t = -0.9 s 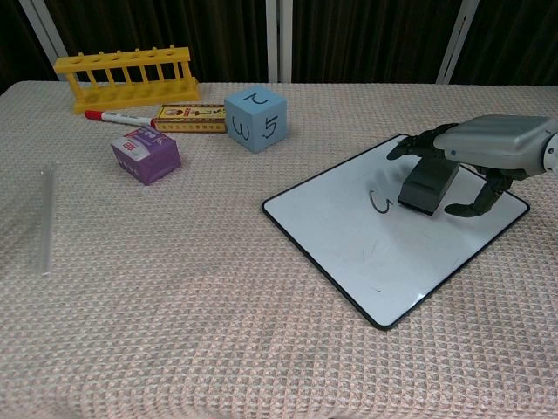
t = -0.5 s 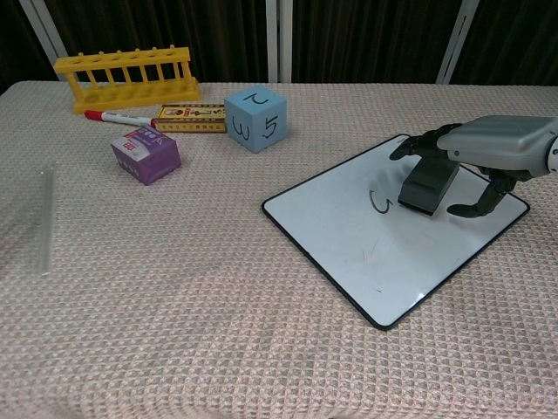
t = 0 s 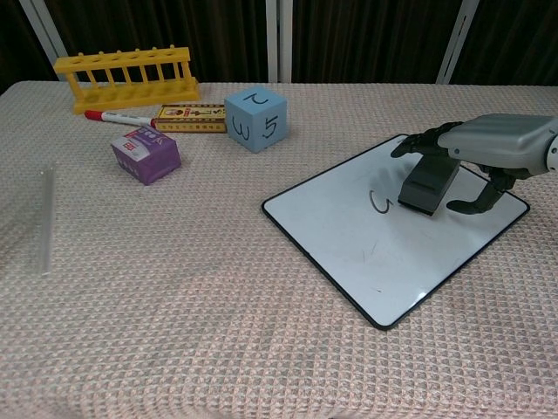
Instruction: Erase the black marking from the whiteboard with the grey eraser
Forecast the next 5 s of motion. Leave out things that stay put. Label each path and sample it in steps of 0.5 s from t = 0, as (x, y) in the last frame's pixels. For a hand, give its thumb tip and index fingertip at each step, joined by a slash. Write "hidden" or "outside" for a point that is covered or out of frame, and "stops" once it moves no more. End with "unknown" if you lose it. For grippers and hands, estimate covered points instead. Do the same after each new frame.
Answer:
grey eraser: (430, 182) (430, 181) (430, 180) (430, 179) (430, 179) (430, 179) (431, 179) (424, 168) (412, 157) (414, 201) (396, 193)
five-fingered robot hand: (447, 205)/(391, 155) (436, 203)/(381, 154) (408, 198)/(357, 148) (430, 196)/(378, 140) (439, 198)/(391, 140) (434, 192)/(392, 143) (432, 192)/(401, 160) (425, 182)/(394, 147) (415, 175)/(378, 134) (418, 219)/(379, 182) (398, 209)/(364, 175)

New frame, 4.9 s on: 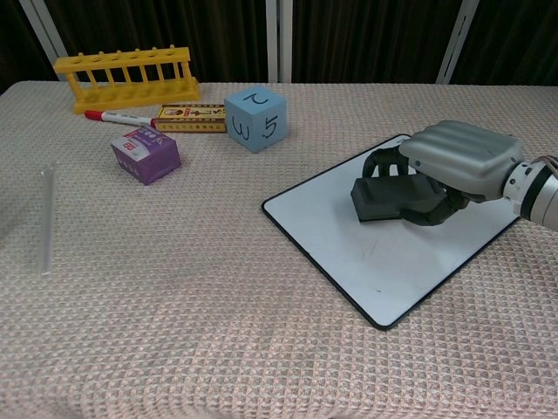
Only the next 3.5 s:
grey eraser: (398, 197) (386, 177) (384, 178) (416, 200) (483, 162) (520, 128) (510, 146) (510, 148)
five-fingered robot hand: (401, 213)/(366, 179) (387, 192)/(356, 159) (385, 193)/(355, 160) (420, 217)/(380, 181) (486, 179)/(446, 141) (524, 144)/(494, 106) (513, 162)/(484, 95) outside

